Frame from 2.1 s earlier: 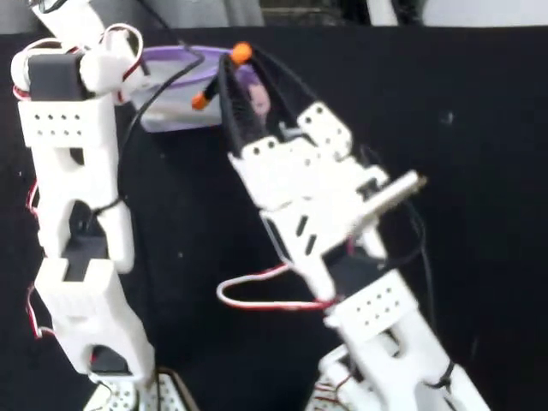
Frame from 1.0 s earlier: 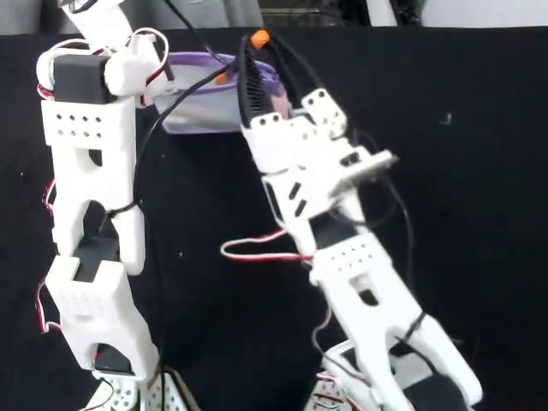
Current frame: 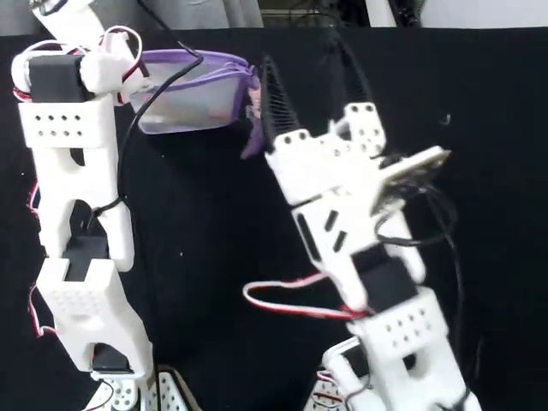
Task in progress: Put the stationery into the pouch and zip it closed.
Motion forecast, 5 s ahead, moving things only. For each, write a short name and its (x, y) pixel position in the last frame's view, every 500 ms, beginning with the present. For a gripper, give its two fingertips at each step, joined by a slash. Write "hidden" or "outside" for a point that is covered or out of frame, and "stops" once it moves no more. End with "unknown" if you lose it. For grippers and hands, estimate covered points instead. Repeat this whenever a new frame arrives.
right gripper: (266, 55)/(335, 31) (249, 91)/(303, 67) (235, 118)/(276, 94) (235, 108)/(270, 86) (234, 97)/(264, 79) (235, 94)/(263, 76) (241, 97)/(271, 73) (245, 95)/(265, 77) (246, 96)/(264, 80) (246, 99)/(269, 83) (247, 98)/(264, 86)

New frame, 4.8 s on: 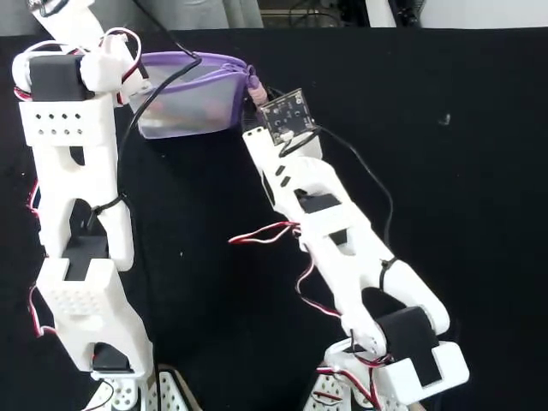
purple mesh zipper pouch: (188, 94) (188, 94) (188, 94) (188, 94) (188, 94) (187, 94) (187, 94) (186, 98) (196, 111) (209, 131) (216, 151)
orange and black marker: (183, 109) (183, 109) (183, 109) (183, 109) (183, 109) (183, 109) (183, 109) (184, 116) (197, 131) (210, 148) (218, 160)
left gripper: (141, 77)/(146, 74) (141, 77)/(146, 74) (141, 77)/(146, 74) (141, 77)/(146, 74) (141, 77)/(146, 74) (141, 77)/(146, 74) (140, 77)/(146, 74) (132, 83)/(146, 57) (95, 95)/(117, 53) (78, 116)/(108, 76) (99, 159)/(139, 144)
right gripper: (247, 98)/(265, 86) (247, 98)/(264, 86) (247, 98)/(275, 82) (246, 96)/(276, 78) (245, 93)/(271, 75) (244, 90)/(267, 76) (244, 92)/(255, 84) (247, 92)/(259, 82) (253, 90)/(264, 82) (250, 96)/(262, 89) (230, 108)/(241, 100)

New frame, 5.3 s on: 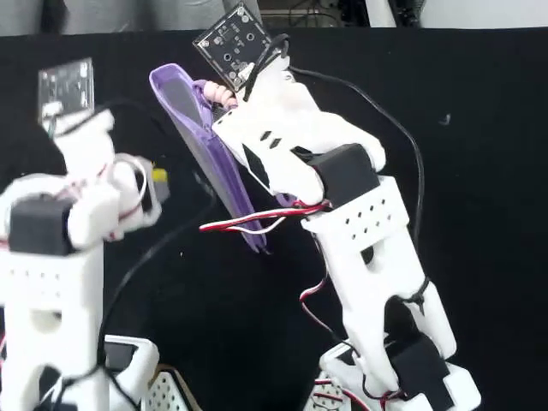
purple mesh zipper pouch: (211, 153) (211, 152) (211, 152) (213, 152) (211, 151) (199, 148) (209, 144) (211, 143) (212, 143) (215, 143) (218, 143)
left gripper: (120, 193)/(169, 190) (164, 202)/(211, 202) (194, 182)/(236, 189) (204, 167)/(245, 173) (204, 157)/(243, 162) (171, 146)/(205, 147) (188, 157)/(200, 159) (190, 160)/(201, 163) stops
right gripper: (215, 107)/(226, 99) (215, 105)/(226, 98) (215, 105)/(226, 98) (217, 102)/(228, 95) (219, 98)/(231, 91) (218, 98)/(230, 91) (223, 95)/(235, 88) (242, 83)/(254, 76) (250, 54)/(262, 47) (268, 20)/(280, 14) (282, 2)/(293, 0)

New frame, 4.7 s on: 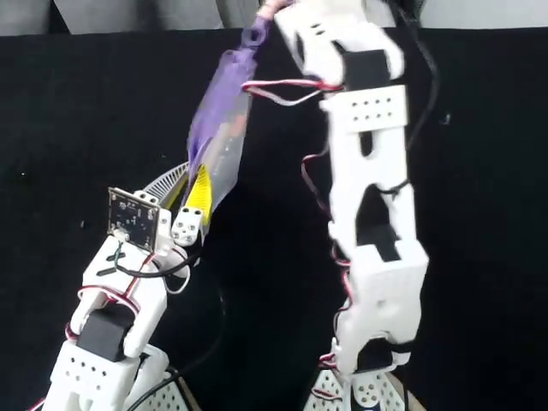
purple mesh zipper pouch: (217, 143) (219, 143) (227, 130) (246, 128) (275, 147) (296, 176) (294, 205) (286, 219) (281, 220) (277, 222) (275, 223)
orange and black marker: (224, 158) (227, 157) (232, 145) hidden (276, 161) (280, 171) (278, 190) (274, 201) (273, 204) (271, 208) (271, 209)
left gripper: (192, 161)/(203, 164) (193, 162)/(205, 165) (177, 169)/(209, 171) (156, 168)/(195, 165) (139, 163)/(176, 157) (133, 161)/(170, 154) (135, 169)/(172, 161) (137, 183)/(168, 177) (138, 199)/(160, 196) (139, 215)/(151, 214) (132, 239)/(141, 240)
right gripper: (278, 5)/(289, 0) (284, 0)/(295, 0) (293, 0)/(304, 0) (306, 25)/(317, 22) (350, 50)/(361, 45) (378, 82)/(389, 78) (352, 146)/(365, 140) (340, 185)/(363, 175) (349, 199)/(390, 183) (358, 213)/(417, 190) (354, 232)/(393, 217)

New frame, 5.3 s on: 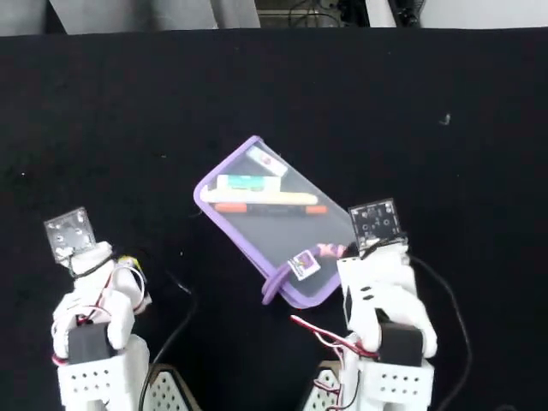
left gripper: (125, 257)/(134, 258) (129, 277)/(138, 276) stops
right gripper: (347, 245)/(358, 241) (344, 259)/(355, 256) (345, 263)/(355, 259) stops

